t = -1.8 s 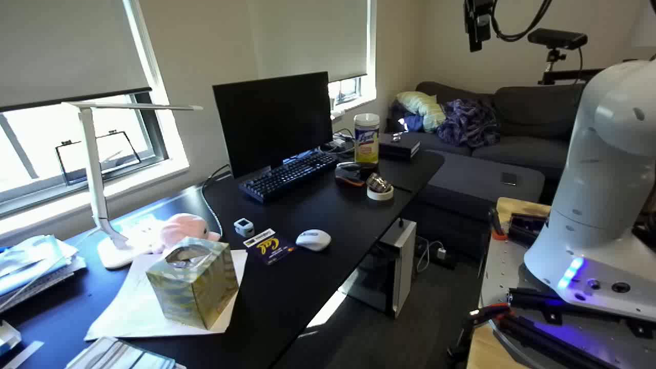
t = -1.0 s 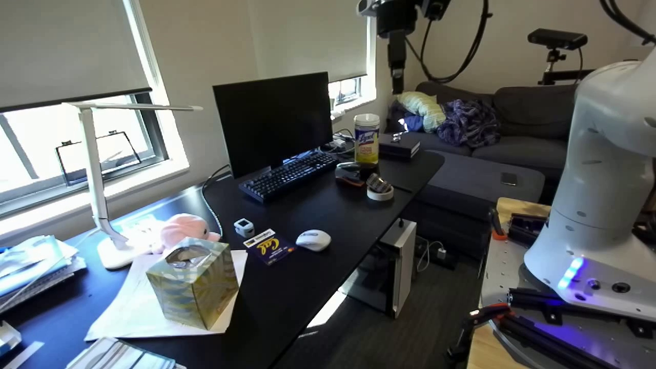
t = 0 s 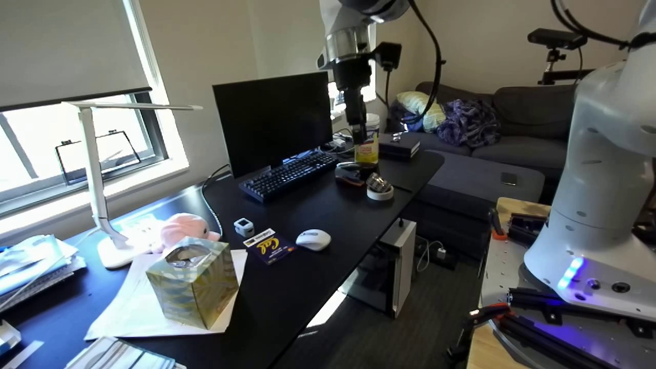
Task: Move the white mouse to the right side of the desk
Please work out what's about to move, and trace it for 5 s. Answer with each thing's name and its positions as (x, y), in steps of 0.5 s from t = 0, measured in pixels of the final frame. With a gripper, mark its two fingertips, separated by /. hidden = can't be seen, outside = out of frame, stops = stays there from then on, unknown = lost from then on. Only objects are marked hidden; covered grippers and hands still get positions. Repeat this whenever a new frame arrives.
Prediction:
white computer mouse: (314, 240) (314, 240) (314, 240) (314, 240) (313, 240) (314, 240) (326, 223) (354, 180) (372, 145) (382, 145) (409, 152)
gripper: (363, 142)/(358, 146) (336, 207)/(321, 221) (331, 220)/(314, 236) (334, 222)/(319, 240) (326, 230)/(312, 248) (322, 236)/(312, 248) (336, 221)/(327, 232) (363, 177)/(353, 184) (381, 148)/(369, 150) (389, 141)/(374, 142) (423, 156)/(408, 156)

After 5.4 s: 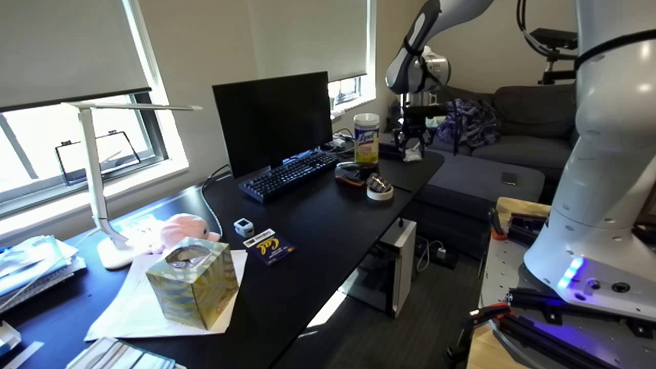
white computer mouse: (411, 155) (406, 164) (404, 169) stops
gripper: (422, 157)/(405, 158) (415, 167)/(399, 168) (412, 174)/(398, 172) (406, 173)/(394, 169) (406, 174)/(394, 171) (408, 174)/(394, 172) (407, 174)/(393, 172) (412, 170)/(392, 166) (424, 134)/(402, 131) (411, 118)/(386, 120) (388, 112)/(361, 115)

